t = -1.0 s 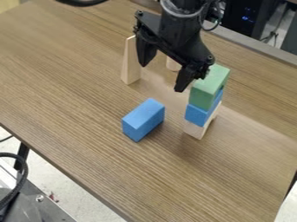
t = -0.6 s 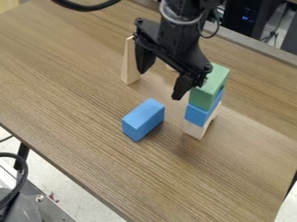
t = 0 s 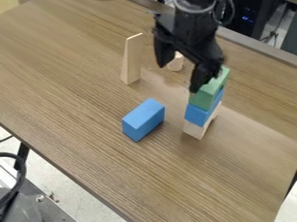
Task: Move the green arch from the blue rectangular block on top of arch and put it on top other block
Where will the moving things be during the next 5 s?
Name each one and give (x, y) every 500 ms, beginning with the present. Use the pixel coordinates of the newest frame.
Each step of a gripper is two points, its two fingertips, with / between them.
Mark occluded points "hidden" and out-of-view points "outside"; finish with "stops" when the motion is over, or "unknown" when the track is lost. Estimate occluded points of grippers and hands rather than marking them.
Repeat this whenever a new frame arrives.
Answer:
green arch block: (209, 86) (209, 86) (206, 85) (200, 83) (176, 89) (150, 95) (148, 97) (145, 95) (140, 98) stops
black robot gripper: (161, 67)/(193, 92) (185, 61)/(219, 81) (193, 65)/(225, 82) (195, 71)/(220, 85) (173, 80)/(195, 93) (150, 87)/(169, 102) (147, 89)/(166, 103) (144, 86)/(164, 100) (139, 89)/(159, 103) stops

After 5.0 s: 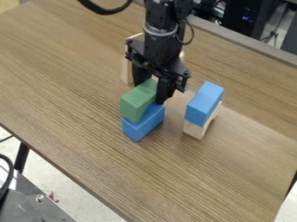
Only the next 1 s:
green arch block: (140, 100) (138, 103) (136, 105)
black robot gripper: (138, 89)/(159, 104) (133, 93)/(158, 111) (128, 94)/(158, 115)

